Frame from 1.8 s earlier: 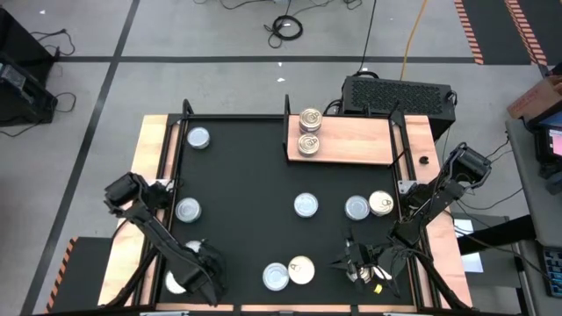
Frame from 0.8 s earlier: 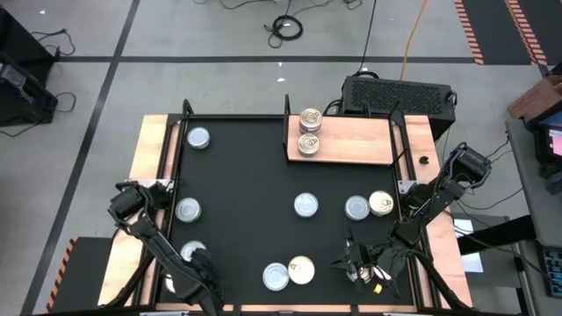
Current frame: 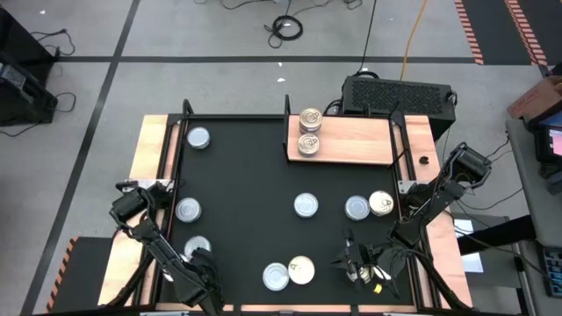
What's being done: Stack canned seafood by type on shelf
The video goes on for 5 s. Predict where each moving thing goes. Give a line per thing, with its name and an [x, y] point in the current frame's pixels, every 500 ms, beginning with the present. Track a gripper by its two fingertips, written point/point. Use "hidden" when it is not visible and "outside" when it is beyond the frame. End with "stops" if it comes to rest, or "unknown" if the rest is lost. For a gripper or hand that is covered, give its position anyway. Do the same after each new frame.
gold pull-tab can: [177, 273] [187, 269] [218, 254] [257, 221] [288, 189] [305, 159] [307, 144] stops
left gripper: [192, 261]/[168, 276] [200, 263]/[175, 273] [230, 251]/[206, 256] [267, 220]/[248, 222] [293, 181]/[283, 198] [306, 148]/[303, 171] [308, 134]/[306, 158] [309, 132]/[307, 156] stops
right gripper: [330, 263]/[347, 230] [330, 263]/[347, 230] [330, 263]/[347, 230] [330, 256]/[348, 224] [329, 237]/[352, 210] [330, 214]/[359, 194] [332, 195]/[364, 181] [332, 189]/[364, 176] stops

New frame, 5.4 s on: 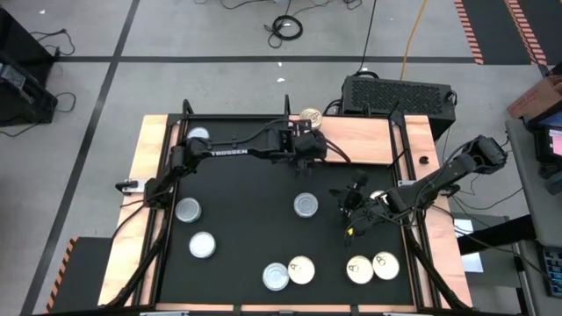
gold pull-tab can: [359, 269] [359, 269] [359, 269] [359, 269] [359, 269] [359, 269] [359, 269] [359, 269] [356, 263] [351, 253] [347, 247]
left gripper: [311, 126]/[309, 162] [306, 150]/[303, 182] [286, 188]/[281, 213] [301, 198]/[300, 207] [310, 205]/[309, 210] [316, 212]/[314, 215] stops
right gripper: [331, 190]/[362, 174] [331, 200]/[361, 180] [333, 234]/[356, 203] [345, 261]/[363, 225] [349, 273]/[369, 242] [350, 279]/[372, 255] [351, 284]/[366, 255] [356, 285]/[370, 258] [353, 278]/[367, 256] [347, 268]/[363, 250] [344, 261]/[360, 245]

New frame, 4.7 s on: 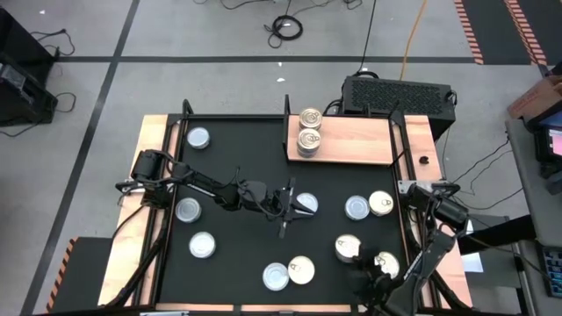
gold pull-tab can: [348, 248] [347, 246] [345, 243] [344, 241] [350, 233] [351, 205] [353, 176] [356, 150] [364, 132] [369, 126] [371, 124]
right gripper: [344, 262]/[361, 247] [343, 260]/[360, 245] [342, 258]/[359, 243] [341, 256]/[357, 241] [343, 247]/[362, 235] [344, 217]/[364, 205] [345, 188]/[366, 175] [347, 160]/[368, 146] [357, 142]/[373, 123] [361, 136]/[377, 117] [363, 134]/[379, 115]

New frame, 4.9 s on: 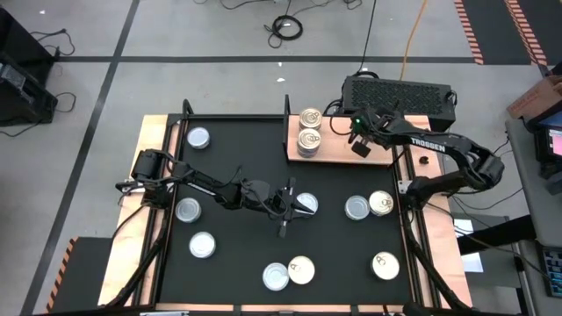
right gripper: [364, 134]/[379, 115] [363, 135]/[379, 115] [359, 137]/[382, 114] [355, 140]/[384, 121] [355, 174]/[384, 162] [363, 209]/[390, 195] [365, 212]/[392, 197] [365, 209]/[393, 196] stops

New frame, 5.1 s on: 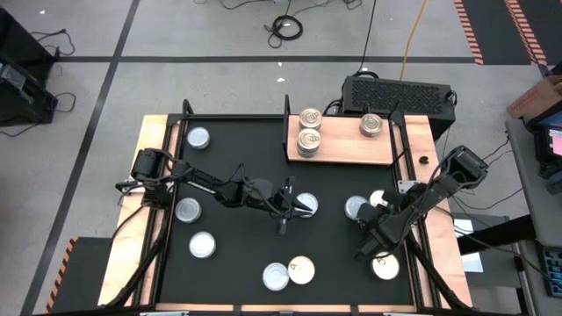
gold pull-tab can: [381, 202] [376, 192] [368, 168] [368, 148] hidden hidden hidden hidden hidden [372, 148] [372, 148]
right gripper: [369, 208]/[392, 196] [364, 199]/[387, 187] [358, 177]/[379, 163] [359, 156]/[379, 140] [361, 153]/[381, 136] [364, 151]/[383, 133] [364, 153]/[383, 136] [364, 155]/[383, 138] [362, 150]/[384, 133] [360, 136]/[384, 118] [362, 126]/[383, 108]

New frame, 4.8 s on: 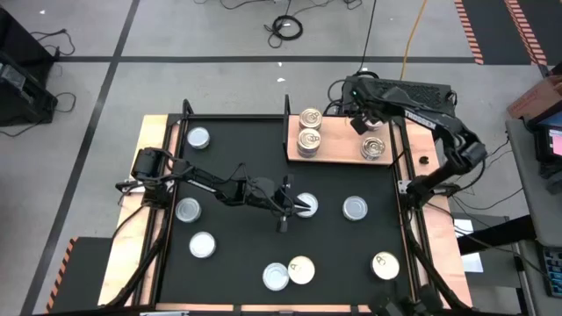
right gripper: [362, 126]/[383, 107] [362, 128]/[383, 110] [362, 130]/[383, 113] [361, 133]/[383, 115] [359, 135]/[382, 116] [358, 151]/[380, 136] [342, 217]/[354, 200] [318, 269]/[325, 241] [304, 284]/[310, 254] [301, 284]/[308, 256] [299, 277]/[307, 253]

